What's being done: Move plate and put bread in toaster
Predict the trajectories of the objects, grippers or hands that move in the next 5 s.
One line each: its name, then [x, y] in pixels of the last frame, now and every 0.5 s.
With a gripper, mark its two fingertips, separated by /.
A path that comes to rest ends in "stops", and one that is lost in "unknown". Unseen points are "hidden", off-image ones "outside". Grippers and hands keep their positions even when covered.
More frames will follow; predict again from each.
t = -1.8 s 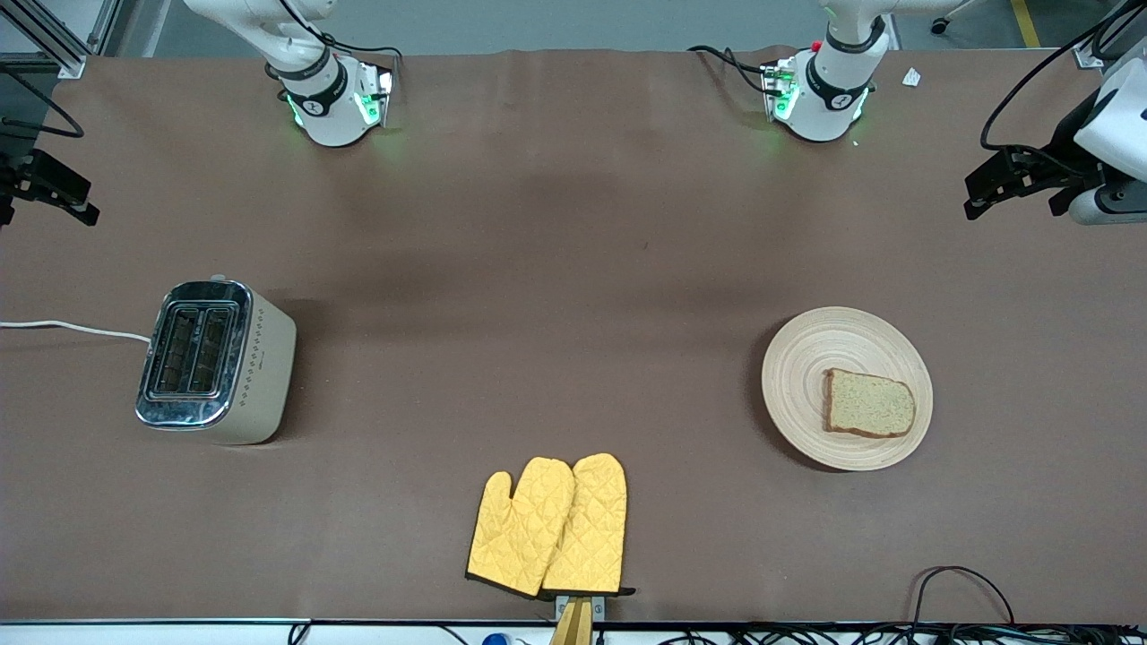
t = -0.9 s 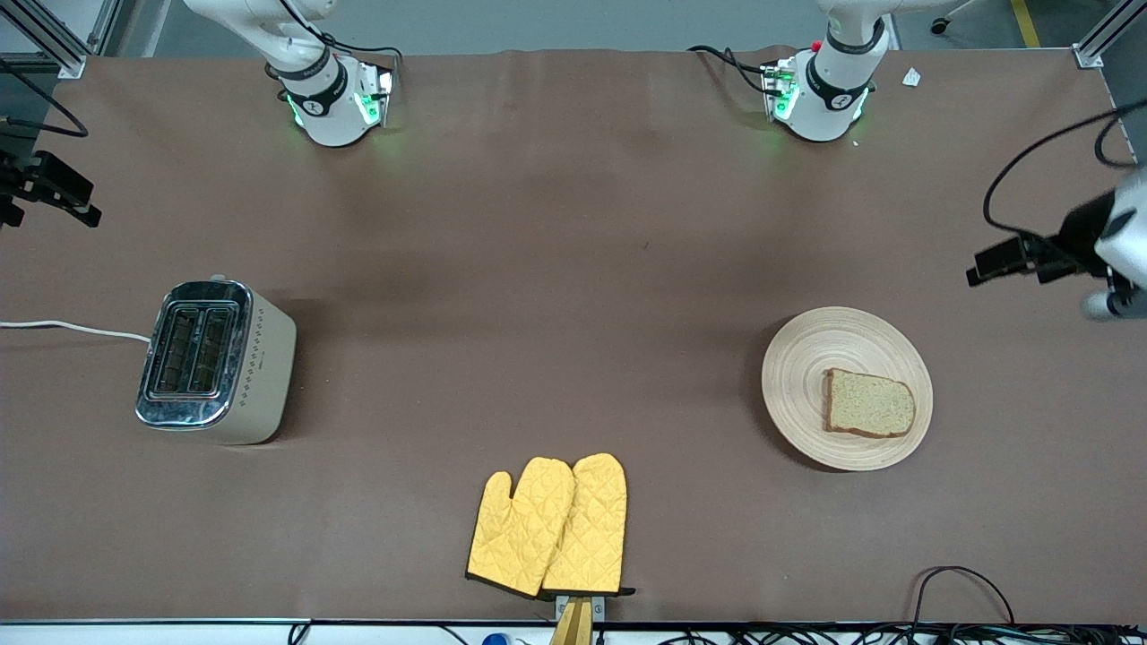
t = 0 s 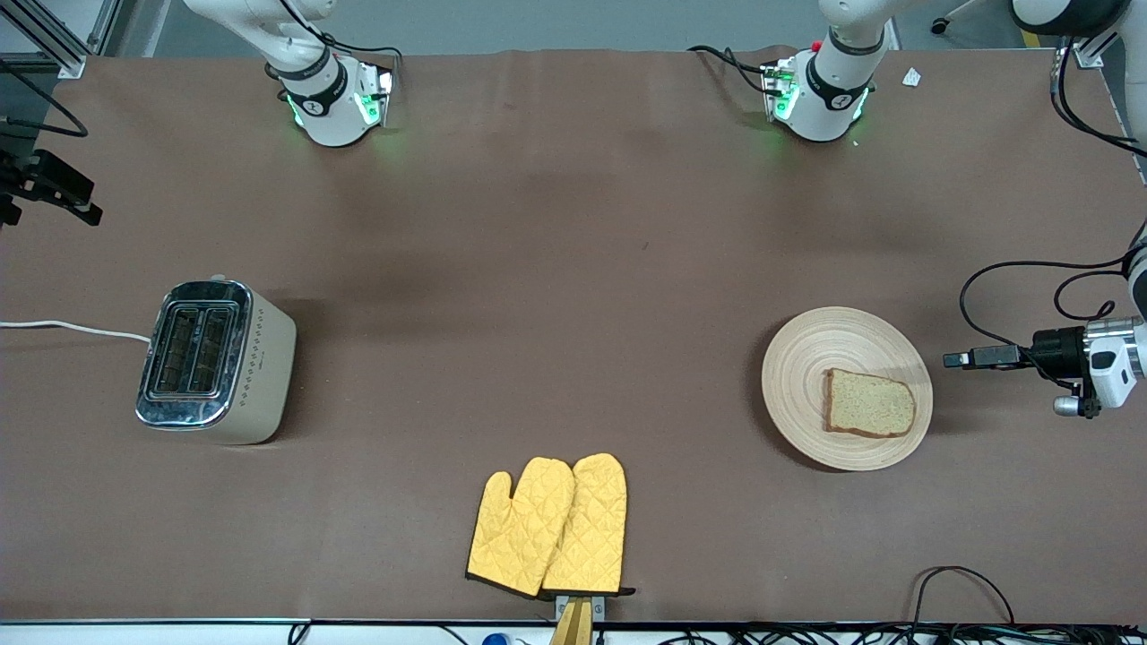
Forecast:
round wooden plate: [846, 389] [845, 389] [802, 386] [760, 382] [712, 378] [644, 371] [577, 364] [536, 360] stops
slice of bread: [869, 403] [868, 403] [823, 401] [778, 399] [728, 396] [658, 389] [589, 381] [547, 376] stops
robot's left gripper: [945, 362]/[961, 364] [922, 372]/[930, 377] [910, 372]/[913, 375] [884, 375]/[885, 376] [781, 378]/[782, 379] [649, 359]/[651, 360] [603, 355]/[605, 357] [620, 382]/[636, 387] [703, 427]/[725, 422] [763, 392]/[802, 387] [851, 327]/[909, 325]
robot's right gripper: [21, 218]/[97, 218] [18, 216]/[97, 217] [19, 216]/[98, 217] [19, 215]/[99, 216] [19, 215]/[98, 216] [13, 214]/[92, 215] [23, 221]/[103, 218] [158, 258]/[224, 261] [364, 302]/[417, 320] [455, 352]/[498, 374] [489, 352]/[526, 371]

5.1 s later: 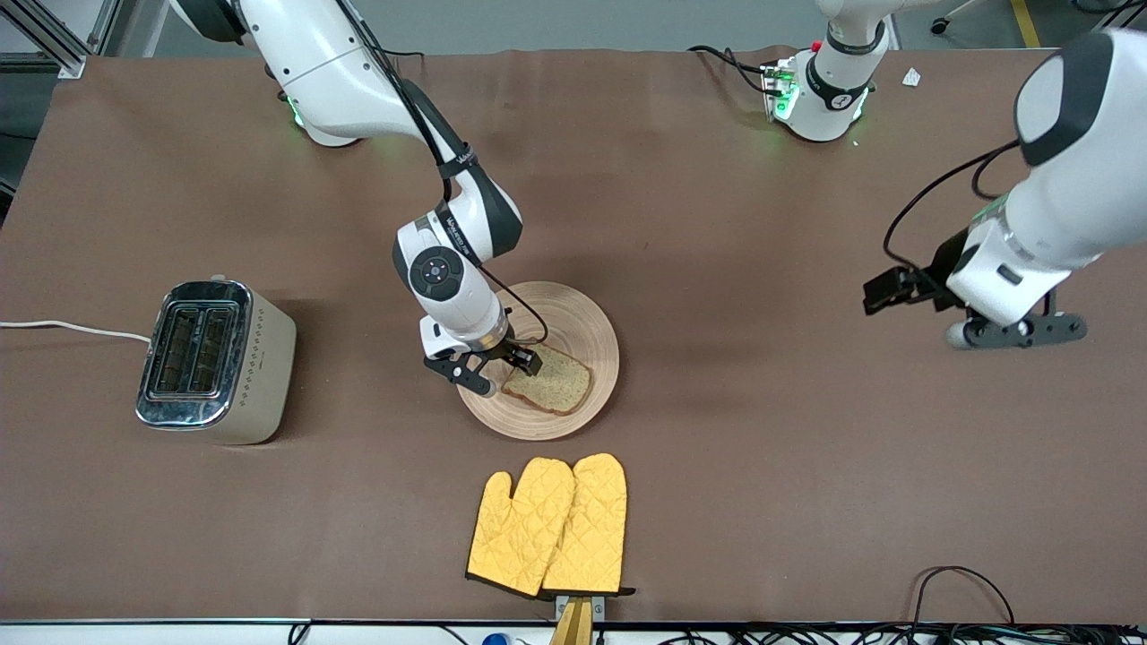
slice of bread: [547, 376] [547, 376] [548, 378] [532, 378] hidden hidden [168, 331] [154, 344] hidden hidden hidden
robot's left gripper: [867, 310]/[930, 307] [928, 249]/[1003, 242] [948, 229]/[1025, 224] [944, 225]/[1021, 221] [932, 237]/[1007, 233] [933, 237]/[1008, 233] [942, 229]/[1019, 226] [935, 224]/[1013, 221] [932, 220]/[1009, 217] [935, 220]/[1012, 217] [943, 214]/[1022, 210]
robot's right gripper: [494, 351]/[528, 368] [506, 356]/[527, 366] [520, 364]/[523, 365] [510, 359]/[512, 360] [430, 341]/[433, 342] [290, 323]/[294, 323] [184, 323]/[189, 323] [139, 344]/[144, 344] [130, 356]/[134, 355] [152, 349]/[155, 349] [176, 339]/[209, 340]

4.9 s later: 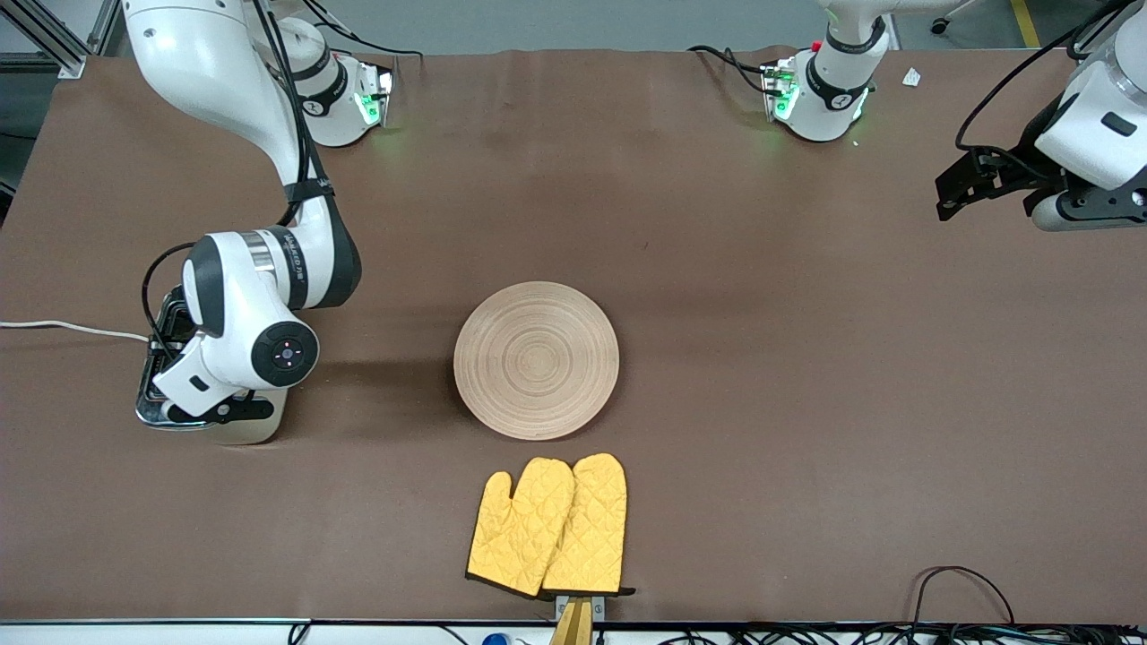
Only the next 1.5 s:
robot's right gripper: [174, 340]/[199, 341] [147, 311]/[217, 321] [55, 262]/[129, 268] [56, 220]/[126, 221]

